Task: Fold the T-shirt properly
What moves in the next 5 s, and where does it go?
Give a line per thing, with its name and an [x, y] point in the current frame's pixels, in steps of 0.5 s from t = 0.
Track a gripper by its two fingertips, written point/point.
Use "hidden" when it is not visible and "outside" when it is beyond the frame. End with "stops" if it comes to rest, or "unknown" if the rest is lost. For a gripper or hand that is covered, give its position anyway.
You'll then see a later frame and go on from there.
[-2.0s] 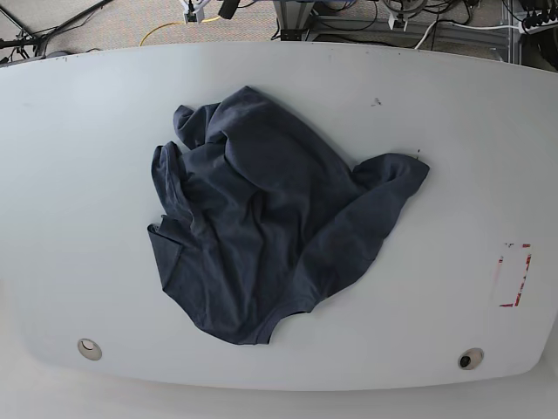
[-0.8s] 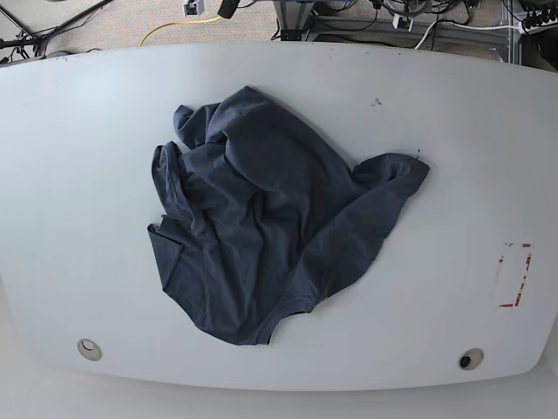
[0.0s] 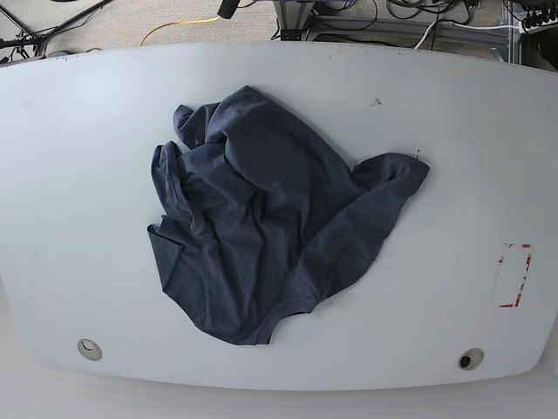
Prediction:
dark blue T-shirt: [267, 216] [267, 216] [267, 216] [267, 216] [267, 216] [267, 216] [267, 216] [270, 215] [281, 209] [288, 206] [290, 205]
robot's left gripper: outside [469, 29]/[436, 24] [492, 43]/[460, 41] [488, 125]/[439, 122] [474, 176]/[427, 175] [446, 182]/[402, 181] [416, 185]/[381, 180] [407, 187]/[406, 187] [434, 184]/[433, 184] [442, 172]/[441, 171] [443, 172]/[442, 172]
robot's right gripper: outside outside [191, 35]/[178, 39] [194, 95]/[181, 99] [203, 113]/[189, 115] [186, 134]/[172, 136] [190, 150]/[161, 155] [186, 186]/[157, 191] [179, 242]/[153, 242] [190, 276]/[163, 273] [202, 280]/[176, 276]

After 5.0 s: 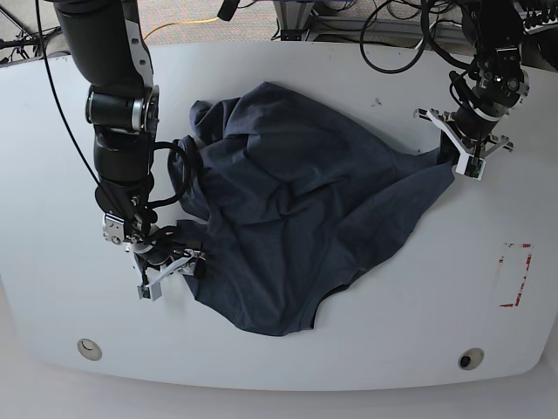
dark blue T-shirt: [290, 205] [292, 205] [298, 206] [309, 239] [318, 279] [309, 300] [301, 320] [291, 260] [285, 229] [281, 213] [282, 209]
robot's left gripper: [443, 172]/[442, 172] [444, 173]/[442, 173] [454, 189]/[453, 188] [487, 276]/[486, 275] [520, 368]/[519, 368] outside [508, 364]/[507, 364] [480, 237]/[479, 236] [461, 155]/[460, 155] [455, 134]/[454, 133] [459, 136]/[458, 135]
robot's right gripper: [202, 280]/[176, 276] [218, 274]/[191, 275] [210, 274]/[208, 274] [173, 327]/[172, 327] [132, 404]/[130, 404] outside [99, 383]/[97, 384] [108, 250]/[106, 250] [118, 182]/[116, 182] [120, 144]/[119, 145] [134, 142]/[102, 147]

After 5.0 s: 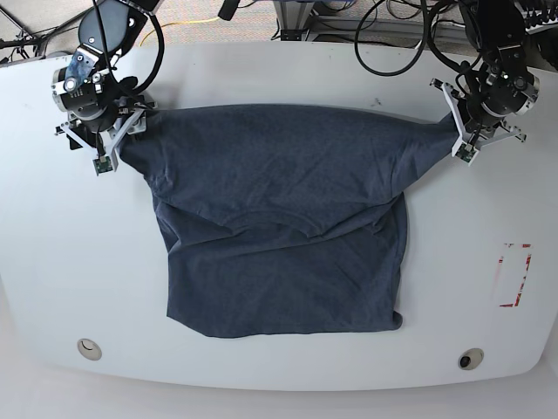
dark blue T-shirt: [282, 209] [282, 209] [282, 210] [282, 212] [282, 212] [282, 212] [282, 212] [283, 214] [295, 232] [275, 272] [276, 260]
robot's left gripper: [459, 136]/[458, 135] [459, 136]/[458, 135] [460, 137]/[457, 136] [500, 179]/[464, 164] [483, 255]/[445, 241] [428, 267]/[396, 259] [408, 265]/[380, 265] [387, 266]/[386, 266] [405, 280]/[404, 280] [464, 307]/[463, 307] [506, 363]/[504, 363]
robot's right gripper: [134, 142]/[102, 147] [148, 148]/[117, 152] [138, 150]/[138, 150] [130, 161]/[129, 161] [130, 161]/[129, 161] [130, 161]/[130, 161] [129, 162]/[128, 162] [127, 164]/[127, 164] [112, 206]/[111, 206] [66, 296]/[65, 296] [40, 382]/[40, 382]

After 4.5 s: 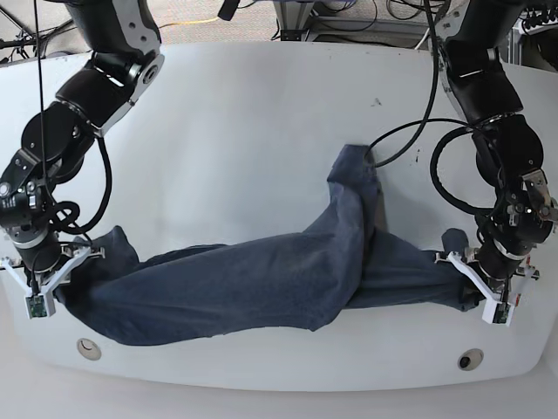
dark blue T-shirt: [275, 272] [276, 260] [278, 248] [303, 209] [324, 174] [329, 162] [330, 161] [330, 161] [330, 161] [330, 165] [314, 181]
robot's left gripper: [464, 307]/[463, 307] [506, 363]/[504, 363] [490, 299]/[488, 298] [484, 193]/[483, 193] [479, 140]/[478, 140] [480, 139]/[479, 138] [481, 139]/[478, 138] [480, 139]/[479, 138] [480, 139]/[479, 139] [480, 140]/[479, 140] [485, 178]/[484, 178]
robot's right gripper: [66, 296]/[65, 296] [40, 382]/[40, 382] [71, 307]/[70, 307] [93, 220]/[92, 220] [111, 166]/[110, 166] [118, 145]/[94, 145] [159, 161]/[127, 170] [165, 176]/[135, 185] [184, 160]/[155, 172] [172, 163]/[170, 164] [121, 209]/[120, 209]

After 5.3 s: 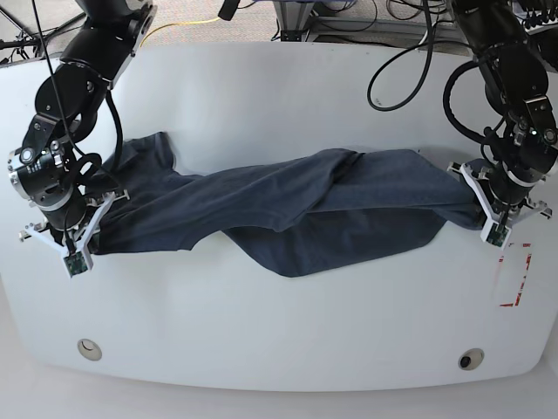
dark blue T-shirt: [283, 203] [294, 309] [270, 351] [296, 259] [330, 184] [324, 163] [323, 164] stops
robot's left gripper: [480, 232]/[479, 232] [532, 350]/[531, 349] outside [525, 291]/[524, 291] [521, 170]/[520, 170] [513, 136]/[487, 123] [517, 198]/[482, 180] [503, 246]/[468, 226] [458, 273]/[427, 261] [410, 263]/[383, 254] [389, 259]/[362, 248]
robot's right gripper: [94, 253]/[92, 253] [48, 358]/[47, 358] outside [39, 293]/[37, 294] [76, 189]/[74, 189] [86, 165]/[85, 165] [86, 163]/[84, 163] [86, 164]/[84, 164] [88, 168]/[87, 168] [87, 172]/[85, 172] [87, 173]/[85, 173]

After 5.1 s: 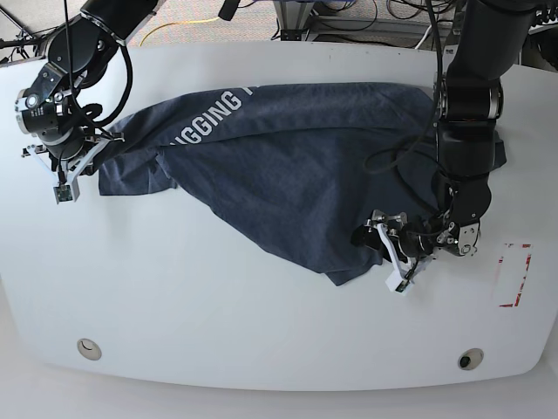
dark blue T-shirt: [319, 167] [318, 167] [318, 167] [318, 167] [317, 166] [322, 198] [324, 237] [295, 328] [291, 356] [299, 287] [308, 199]
robot's left gripper: [381, 259]/[355, 247] [408, 271]/[381, 258] [404, 259]/[378, 246] [383, 259]/[357, 247] [365, 252]/[359, 249] [380, 261]/[379, 261] [444, 309]/[443, 308] [519, 400]/[518, 399] outside [519, 299]/[517, 299] [501, 163]/[500, 163]
robot's right gripper: [86, 173]/[85, 173] [87, 174]/[85, 174] [88, 174]/[87, 175] [88, 177]/[86, 177] [88, 177]/[86, 177] [85, 193]/[83, 193] [76, 277]/[74, 278] [35, 392]/[34, 392] outside [64, 273]/[63, 274] [104, 155]/[103, 155]

